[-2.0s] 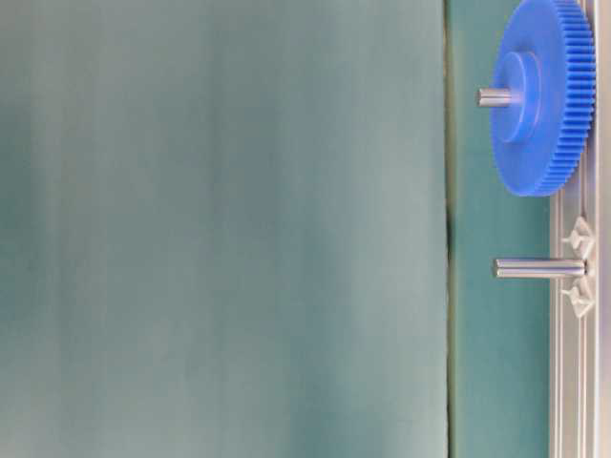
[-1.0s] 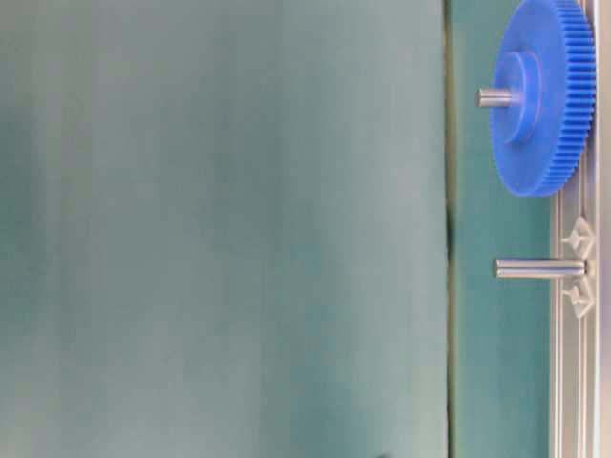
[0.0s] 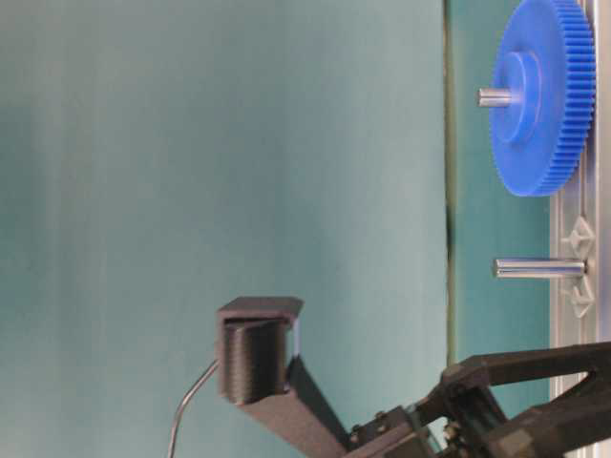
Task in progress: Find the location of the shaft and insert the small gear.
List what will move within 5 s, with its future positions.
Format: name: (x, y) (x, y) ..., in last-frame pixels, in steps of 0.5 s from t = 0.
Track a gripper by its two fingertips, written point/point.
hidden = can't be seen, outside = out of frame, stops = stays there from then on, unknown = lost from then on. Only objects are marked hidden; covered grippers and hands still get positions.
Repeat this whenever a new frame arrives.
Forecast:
small blue gear: hidden hidden hidden hidden (547, 306) (451, 281) (474, 273) (494, 266) stops
black robot gripper: outside outside outside outside (539, 303)/(525, 302) (443, 281)/(434, 276) (468, 268)/(455, 264) (490, 257)/(474, 254) (489, 259)/(473, 255) (489, 262)/(471, 257) (490, 263)/(468, 257)

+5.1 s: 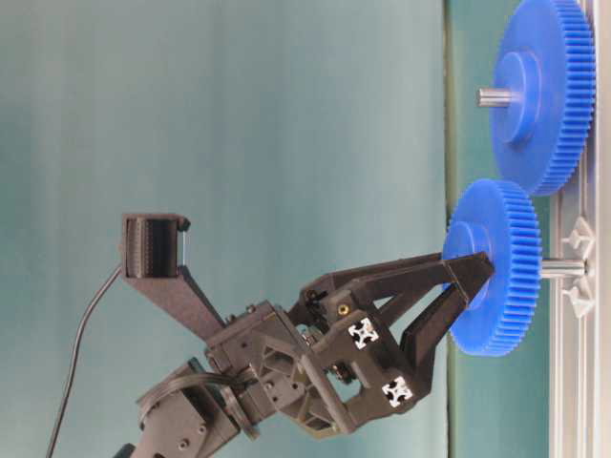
small blue gear: (493, 268) (492, 268) (491, 269) (491, 269) (500, 269) (537, 268) stops
black robot gripper: (491, 263)/(468, 258) (491, 270)/(468, 265) (491, 290)/(468, 283) (445, 269)/(420, 266) (423, 261)/(417, 258) (453, 262)/(447, 259) (361, 277)/(356, 273) (342, 362)/(336, 357) (292, 433)/(287, 430) outside outside

